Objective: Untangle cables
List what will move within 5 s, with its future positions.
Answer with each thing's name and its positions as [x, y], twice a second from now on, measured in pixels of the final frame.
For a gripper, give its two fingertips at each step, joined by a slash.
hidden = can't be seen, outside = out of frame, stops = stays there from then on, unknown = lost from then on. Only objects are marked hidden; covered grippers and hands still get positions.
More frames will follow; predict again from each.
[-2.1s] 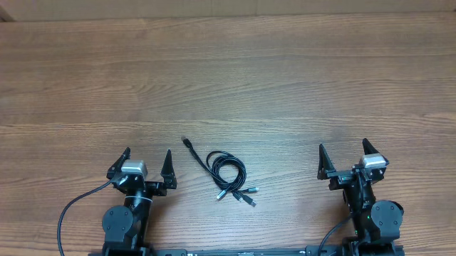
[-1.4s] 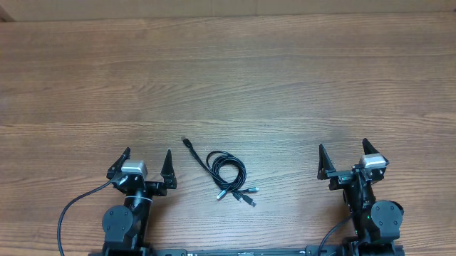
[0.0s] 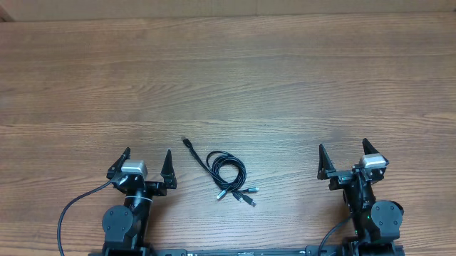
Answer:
robot's left gripper: [131, 149]/[168, 151] [131, 149]/[168, 151] [130, 152]/[168, 153] [125, 153]/[164, 153] [124, 144]/[164, 144] [142, 144]/[178, 145] [149, 150]/[183, 151] [149, 150]/[183, 150] [153, 157]/[186, 157] [181, 149]/[212, 161] [206, 133]/[230, 152]

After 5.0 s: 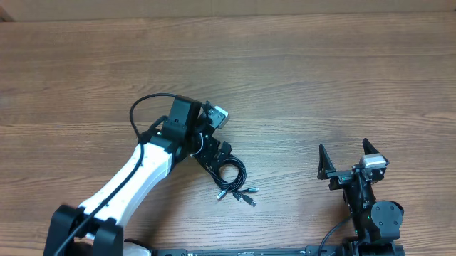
black cable bundle: [225, 173] [225, 173] [225, 173] [227, 174] [227, 174] [228, 173] [232, 170] [232, 169] [233, 169] [233, 156] [234, 133]
robot's left gripper: [205, 133]/[230, 151] [227, 146]/[236, 178] [225, 147]/[232, 179] [224, 153]/[231, 184] [223, 154]/[231, 184] [225, 149]/[233, 179] [232, 136]/[240, 166] [230, 127]/[239, 159] [231, 136]/[236, 165] [234, 149]/[234, 149] [220, 117]/[220, 117]

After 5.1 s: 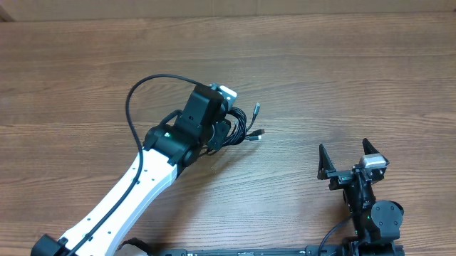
black cable bundle: [234, 129] [231, 139] [229, 146] [229, 147] [229, 148] [229, 149] [229, 151] [231, 155] [233, 158] [233, 163] [243, 162]
robot's left gripper: [216, 118]/[216, 119] [214, 136]/[214, 136] [214, 137]/[214, 137] [214, 138]/[214, 138] [213, 139]/[214, 139] [213, 139]/[213, 139] [213, 140]/[213, 140] [216, 141]/[216, 141] [221, 149]/[221, 149] [218, 155]/[218, 155] [230, 151]/[230, 151]
robot's right gripper: [323, 145]/[362, 140] [323, 145]/[362, 140] [323, 145]/[362, 140] [323, 145]/[362, 140] [323, 145]/[362, 140] [323, 145]/[362, 140] [323, 145]/[362, 140] [323, 145]/[362, 140] [323, 145]/[362, 140] [328, 143]/[368, 140] [309, 152]/[346, 137]

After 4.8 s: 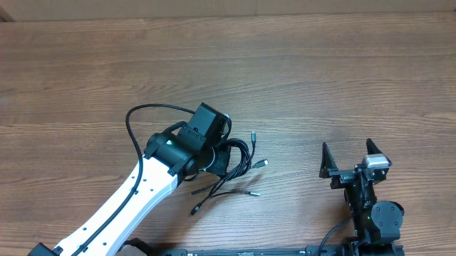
black cable bundle: [233, 167] [259, 155] [260, 157] [264, 156] [272, 152] [280, 154] [281, 150] [284, 151] [284, 153] [288, 158] [289, 163]
robot's left gripper: [220, 157]/[220, 157] [250, 140]/[250, 140] [260, 145]/[260, 145] [253, 138]/[253, 139] [265, 123]/[265, 124] [279, 129]/[279, 129] [279, 128]/[280, 128] [280, 129]/[280, 129] [284, 132]/[284, 132] [289, 140]/[289, 140] [286, 143]/[286, 143]
robot's right gripper: [325, 144]/[364, 140] [303, 158]/[334, 139] [306, 163]/[332, 143] [300, 151]/[327, 138] [295, 157]/[320, 141] [298, 155]/[326, 141] [297, 155]/[325, 142] [297, 156]/[325, 142] [298, 153]/[327, 142] [298, 149]/[327, 142] [299, 148]/[329, 142]

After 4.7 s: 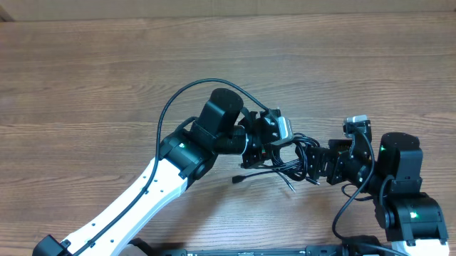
black cable bundle: [291, 161] [288, 165] [285, 169] [288, 178] [294, 190] [288, 172] [278, 149] [270, 134] [261, 118] [262, 115] [270, 120]
robot's left gripper: [290, 143]/[290, 143] [273, 139]/[273, 139] [275, 139]/[275, 139] [283, 164]/[283, 165] [290, 175]/[290, 176] [284, 176]/[284, 176] [249, 136]/[249, 136] [253, 121]/[253, 121] [245, 115]/[246, 115] [260, 123]/[260, 123] [264, 124]/[264, 124]
robot's right gripper: [299, 148]/[328, 142] [301, 147]/[330, 142] [301, 146]/[332, 141] [302, 144]/[333, 140] [299, 144]/[329, 144] [316, 140]/[349, 149] [315, 139]/[347, 150] [295, 124]/[318, 131] [285, 124]/[301, 129] [284, 124]/[298, 129] [288, 126]/[297, 130]

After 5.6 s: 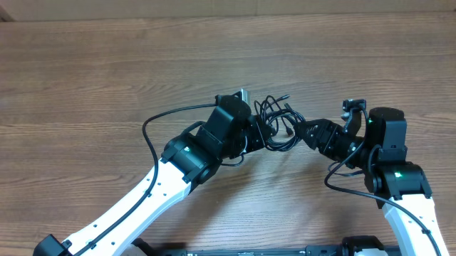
black cable bundle: [280, 126] [269, 113] [269, 107] [279, 107] [282, 111] [286, 115] [285, 122] [276, 132] [266, 136] [261, 135] [262, 132]
robot's left gripper: [269, 129]/[269, 129] [250, 119]/[250, 119] [261, 116]/[261, 116] [268, 118]/[268, 118] [274, 120]/[274, 120] [275, 125]/[275, 125] [243, 125]/[267, 132] [241, 119]/[265, 127] [264, 124]/[266, 125] [239, 124]/[241, 124] [247, 124]/[248, 124]
robot's right gripper: [297, 126]/[309, 134] [290, 119]/[302, 134] [284, 122]/[291, 136] [286, 125]/[291, 133] [287, 128]/[289, 132] [288, 131]/[289, 132] [289, 133]/[289, 133] [278, 140]/[278, 140] [276, 142]/[277, 141] [273, 141]/[292, 135] [281, 136]/[304, 139]

